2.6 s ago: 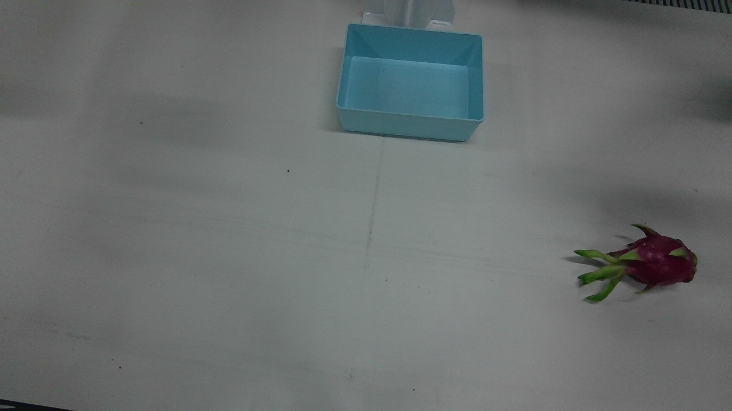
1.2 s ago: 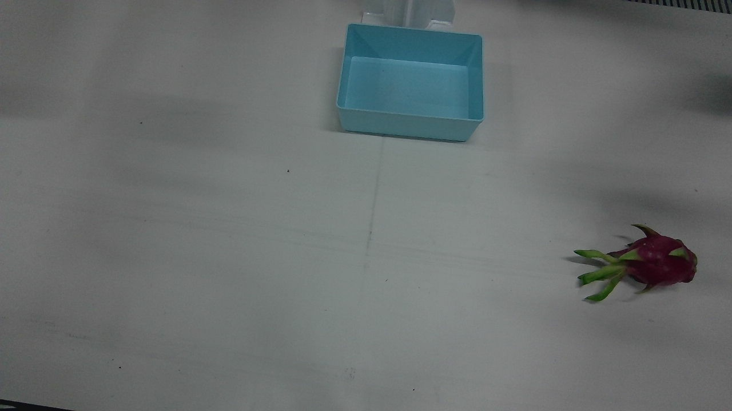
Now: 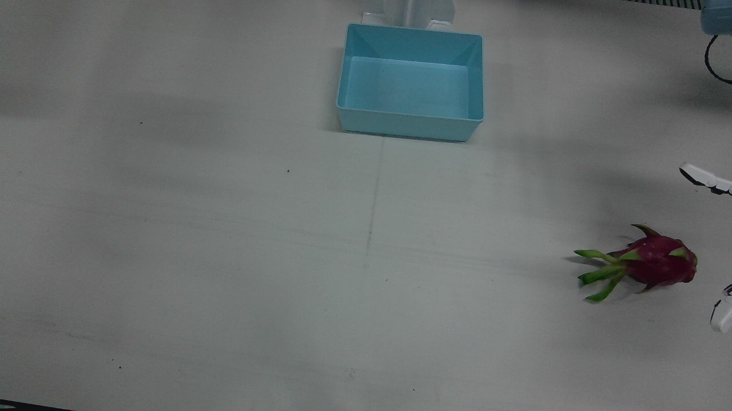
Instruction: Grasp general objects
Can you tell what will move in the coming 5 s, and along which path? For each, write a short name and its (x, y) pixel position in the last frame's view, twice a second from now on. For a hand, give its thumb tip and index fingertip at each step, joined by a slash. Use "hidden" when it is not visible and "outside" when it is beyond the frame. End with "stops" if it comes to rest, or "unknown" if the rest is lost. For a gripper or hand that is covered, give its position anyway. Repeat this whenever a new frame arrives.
five-fingered robot hand: (682, 168)/(719, 330) (652, 183)/(698, 332) (626, 195)/(678, 332) (612, 201)/(664, 328) (617, 198)/(668, 315) (640, 186)/(691, 296) (634, 198)/(690, 305) (628, 209)/(690, 313) (622, 219)/(689, 320) (619, 218)/(684, 318) (616, 216)/(679, 315)

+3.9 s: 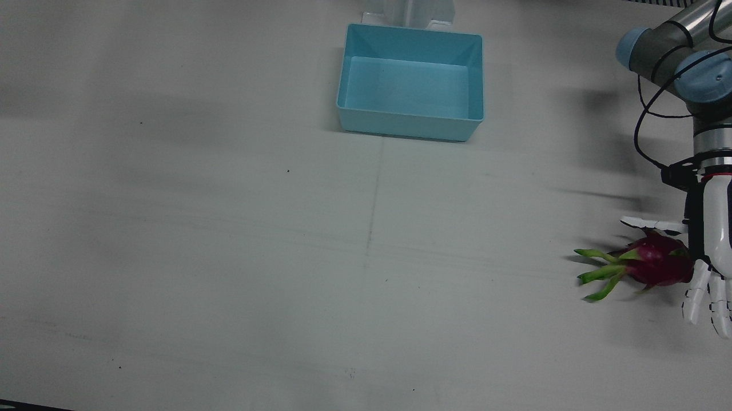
dragon fruit: (647, 263) (646, 262) (645, 261) (642, 260) (639, 259) (636, 258) (630, 257) (624, 256) stops
five-fingered robot hand: (622, 219)/(690, 321) (620, 218)/(685, 318) (617, 217)/(680, 315) (614, 215)/(672, 310) (610, 214)/(660, 302) (606, 213)/(648, 294) (600, 213)/(640, 293) (592, 214)/(635, 296) (584, 214)/(629, 299) (581, 223)/(620, 292) (591, 232)/(620, 278)

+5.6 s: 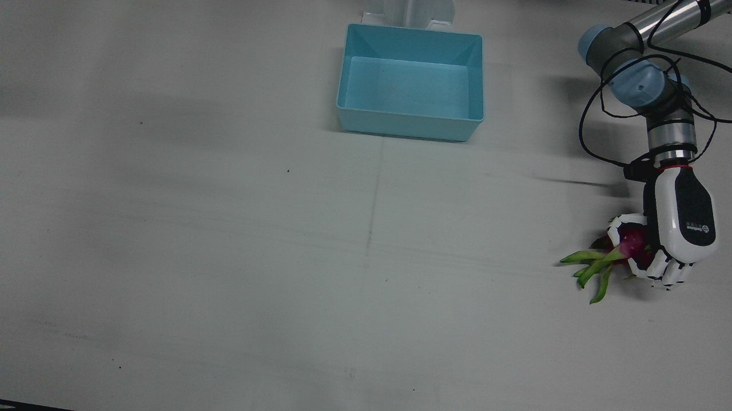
dragon fruit: (626, 251) (622, 238) (619, 225) (592, 193) (552, 156) (505, 116) (458, 77) (416, 24) hidden hidden hidden
five-fingered robot hand: (615, 242)/(630, 261) (617, 229)/(631, 249) (619, 217)/(632, 236) (591, 183)/(602, 203) (553, 142)/(557, 166) (509, 96)/(504, 127) (466, 51)/(451, 88) (420, 10)/(402, 27) (402, 0)/(377, 2) outside outside

